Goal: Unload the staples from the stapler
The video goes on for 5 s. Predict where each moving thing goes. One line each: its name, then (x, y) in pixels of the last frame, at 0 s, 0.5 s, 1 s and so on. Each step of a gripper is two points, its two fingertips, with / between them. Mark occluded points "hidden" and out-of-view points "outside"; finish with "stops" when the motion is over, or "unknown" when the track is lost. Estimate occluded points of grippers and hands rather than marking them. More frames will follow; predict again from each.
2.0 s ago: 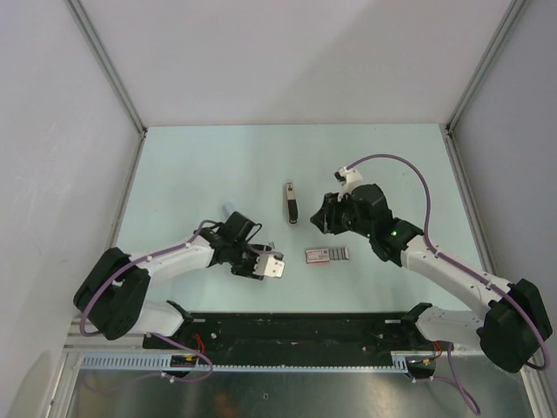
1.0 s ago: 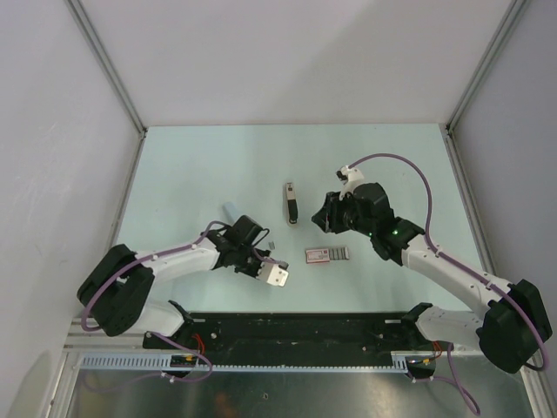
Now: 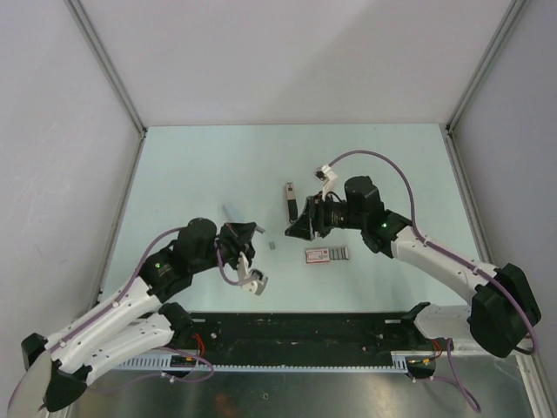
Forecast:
small grey staple strip: (260, 230) (267, 242) (269, 244) (269, 243) (270, 242) (272, 241) (290, 228) hidden hidden hidden hidden
robot's left gripper: (256, 226)/(256, 227) (262, 237)/(262, 237) (266, 238)/(266, 238) (267, 237)/(266, 237) (267, 236)/(267, 236) (269, 233)/(265, 238) (272, 178)/(271, 204) (244, 170)/(258, 192) (242, 194)/(258, 211) stops
robot's right gripper: (286, 232)/(294, 227) (275, 243)/(284, 234) (267, 245)/(277, 235) (268, 245)/(275, 238) (267, 243)/(272, 238) (269, 242)/(270, 240) (296, 232)/(299, 231) (334, 252)/(337, 251) (333, 256)/(335, 255) stops

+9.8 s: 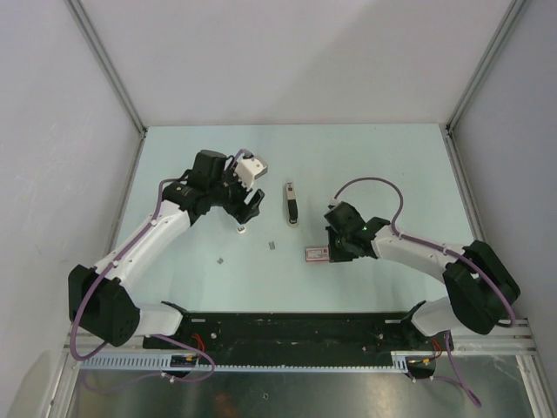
robot's left gripper: (243, 194)/(258, 212) (243, 195)/(258, 213) (243, 196)/(258, 214) (243, 196)/(258, 214) (243, 197)/(258, 216) (244, 198)/(260, 218) (259, 213)/(268, 239) (271, 224)/(261, 251) (282, 225)/(269, 249) (288, 226)/(276, 249) (287, 222)/(279, 246)
robot's right gripper: (332, 259)/(332, 259) (335, 262)/(335, 262) (335, 264)/(335, 264) (332, 261)/(332, 261) (330, 257)/(330, 257) (323, 243)/(324, 243) (321, 232)/(330, 232) (332, 222)/(340, 222) (337, 220)/(344, 220) stops

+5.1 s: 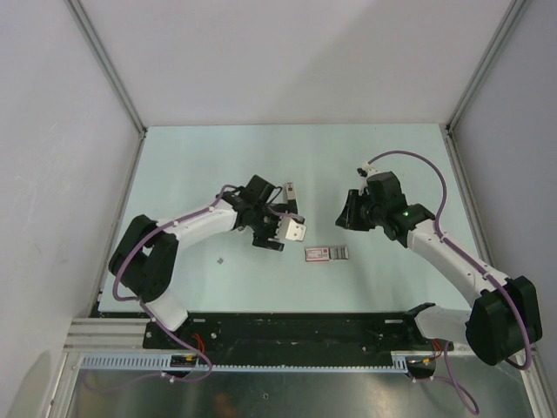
small grey staple strip: hidden hidden hidden hidden hidden hidden hidden (311, 174) (314, 179) (319, 185) (330, 197)
robot's left gripper: (282, 220)/(275, 244) (277, 233)/(271, 251) (280, 237)/(276, 250) (279, 242)/(277, 248) (278, 243)/(278, 243) (311, 174)/(311, 174) (312, 169)/(312, 169) (313, 167)/(313, 167) (316, 171)/(316, 171) (317, 171)/(314, 172) (290, 158)/(303, 164)
robot's right gripper: (337, 222)/(342, 223) (338, 222)/(341, 222) (338, 222)/(341, 222) (339, 222)/(341, 222) (338, 222)/(340, 222) (330, 206)/(339, 206) (322, 189)/(329, 186) (314, 179)/(319, 177) (309, 180)/(311, 179) (314, 182)/(315, 182) (331, 219)/(333, 219)

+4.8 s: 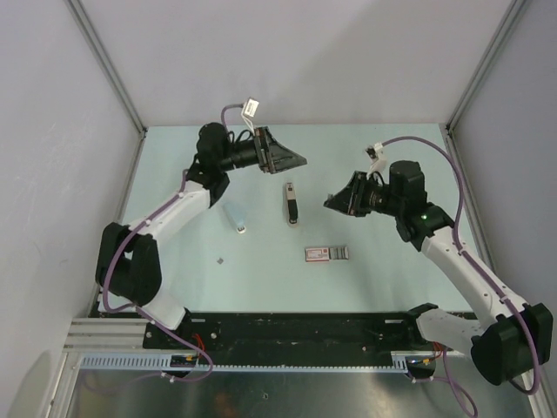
small grey staple strip: (330, 197) hidden hidden hidden hidden hidden hidden (337, 253) hidden hidden hidden
robot's left gripper: (299, 157)/(307, 160) (270, 179)/(289, 190) (264, 186)/(282, 198) stops
robot's right gripper: (326, 204)/(328, 204) (336, 244)/(339, 244) (336, 253)/(339, 253) (336, 257)/(339, 257) (336, 257)/(338, 257) (334, 258)/(340, 257) (336, 255)/(341, 254) (340, 249)/(341, 249) (334, 254)/(341, 254) stops

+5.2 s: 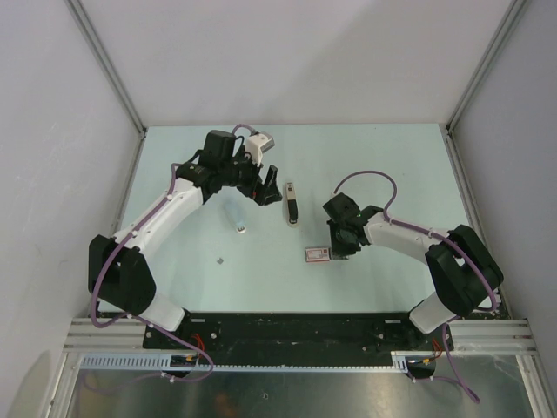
robot's left gripper: (263, 182)/(281, 197) (263, 182)/(281, 197) (263, 183)/(281, 197) (263, 183)/(281, 198) (263, 183)/(281, 198) (262, 183)/(281, 198) (262, 183)/(281, 198) (262, 183)/(281, 198) (262, 183)/(281, 198) (263, 184)/(281, 199) (276, 202)/(291, 222)
robot's right gripper: (335, 255)/(338, 255) (337, 253)/(339, 253) (338, 254)/(340, 253) (338, 254)/(340, 254) (338, 255)/(340, 254) (334, 254)/(340, 253) (341, 252)/(341, 252) (342, 263)/(342, 263) (340, 260)/(340, 260) (339, 260)/(339, 260) (351, 242)/(353, 242)

